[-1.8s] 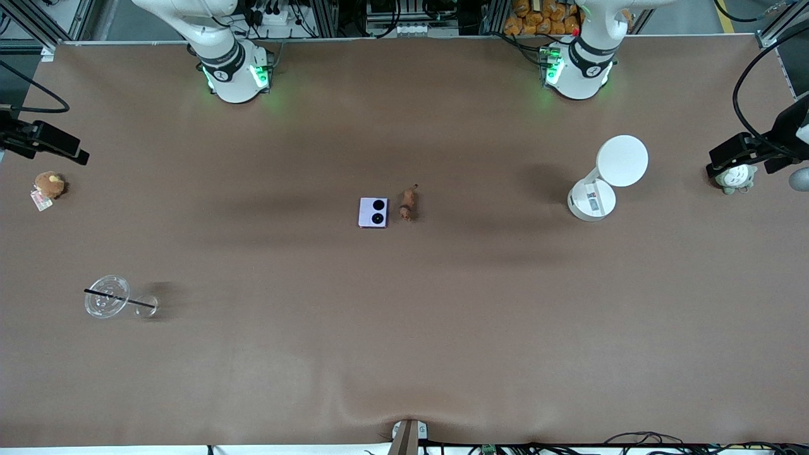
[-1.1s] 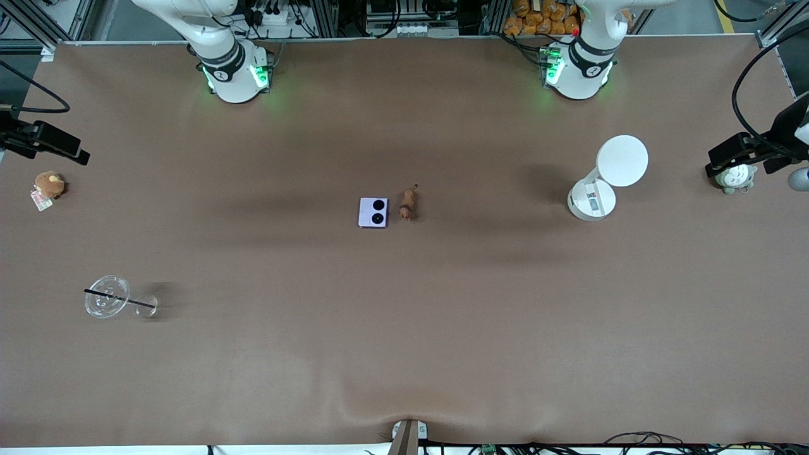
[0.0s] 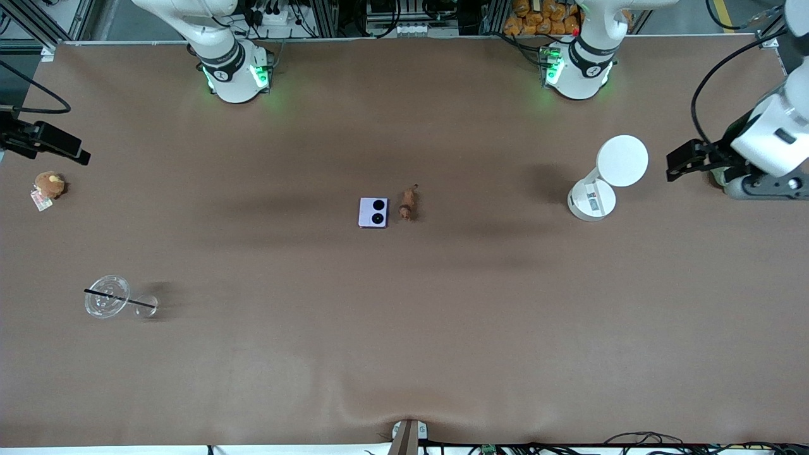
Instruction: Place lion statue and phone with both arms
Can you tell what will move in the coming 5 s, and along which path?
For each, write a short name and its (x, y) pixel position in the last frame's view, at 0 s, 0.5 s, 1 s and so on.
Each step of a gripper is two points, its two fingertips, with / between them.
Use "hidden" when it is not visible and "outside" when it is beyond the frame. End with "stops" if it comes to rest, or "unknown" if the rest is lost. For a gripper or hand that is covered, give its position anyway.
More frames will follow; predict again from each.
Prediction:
robot's left gripper: (671, 179)/(724, 179) (624, 200)/(673, 204) (612, 205)/(660, 210) (537, 211)/(582, 215) (471, 220)/(513, 221) (423, 217)/(462, 217) (396, 210)/(432, 209) (386, 203)/(419, 201) (394, 203)/(423, 202) (401, 205)/(416, 205) (412, 209)/(424, 209)
robot's right gripper: (38, 154)/(87, 160) (38, 155)/(87, 159) (39, 156)/(89, 156) (40, 153)/(90, 153) (43, 151)/(92, 152) (47, 151)/(96, 151) (65, 148)/(115, 149) (83, 145)/(132, 148) (111, 144)/(159, 149) (191, 163)/(236, 162) (225, 173)/(267, 174)

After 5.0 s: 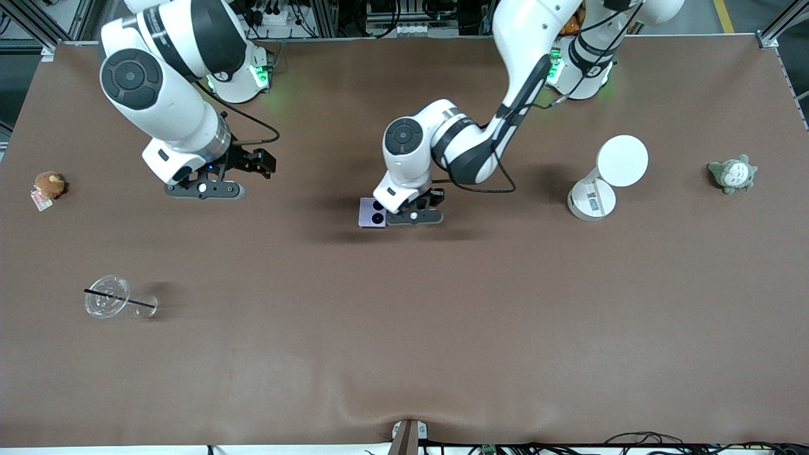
lavender folded phone: (373, 212) (373, 212) (373, 212) (373, 212) (373, 212) (373, 212) (372, 213) (361, 220) (283, 259) (243, 281) (204, 302)
robot's left gripper: (412, 209)/(425, 209) (454, 208)/(467, 206) (489, 206)/(502, 206) (517, 213)/(529, 212) (530, 213)/(542, 213) (531, 210)/(544, 209) (526, 209)/(552, 208) (539, 211)/(575, 207) (570, 223)/(612, 216) (621, 226)/(664, 213) (675, 216)/(719, 199)
robot's right gripper: (225, 173)/(267, 174) (255, 189)/(294, 188) (319, 207)/(354, 208) (342, 214)/(375, 216) (358, 215)/(389, 217) (356, 215)/(387, 219) (360, 214)/(387, 217) (349, 221)/(376, 226) (267, 259)/(297, 263) (205, 290)/(236, 292) (191, 304)/(221, 305)

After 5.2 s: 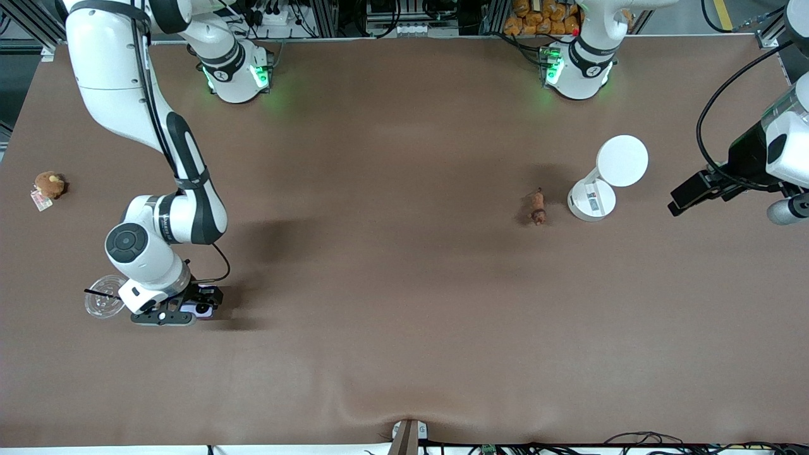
robot's left gripper: (676, 212)/(721, 197) (689, 195)/(742, 188) (727, 166)/(784, 169) (715, 167)/(766, 170) (707, 160)/(761, 166) (706, 164)/(763, 168) (711, 164)/(767, 168) (702, 161)/(758, 166) (704, 160)/(760, 165) (702, 151)/(758, 155) (701, 150)/(757, 155)
robot's right gripper: (182, 305)/(213, 306) (181, 308)/(211, 309) (174, 309)/(205, 310) (171, 310)/(206, 310) (170, 309)/(206, 309) (136, 280)/(177, 280) (73, 230)/(118, 229) (40, 178)/(89, 173) (25, 144)/(76, 141) (23, 127)/(75, 129) (25, 136)/(77, 138)

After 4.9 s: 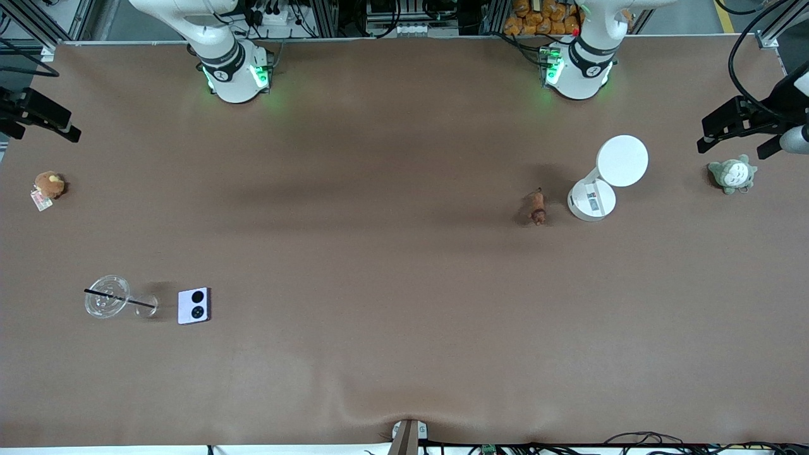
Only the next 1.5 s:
robot's right gripper: (25, 134)/(77, 137) (33, 140)/(84, 142) (43, 141)/(92, 144) (43, 143)/(94, 145)

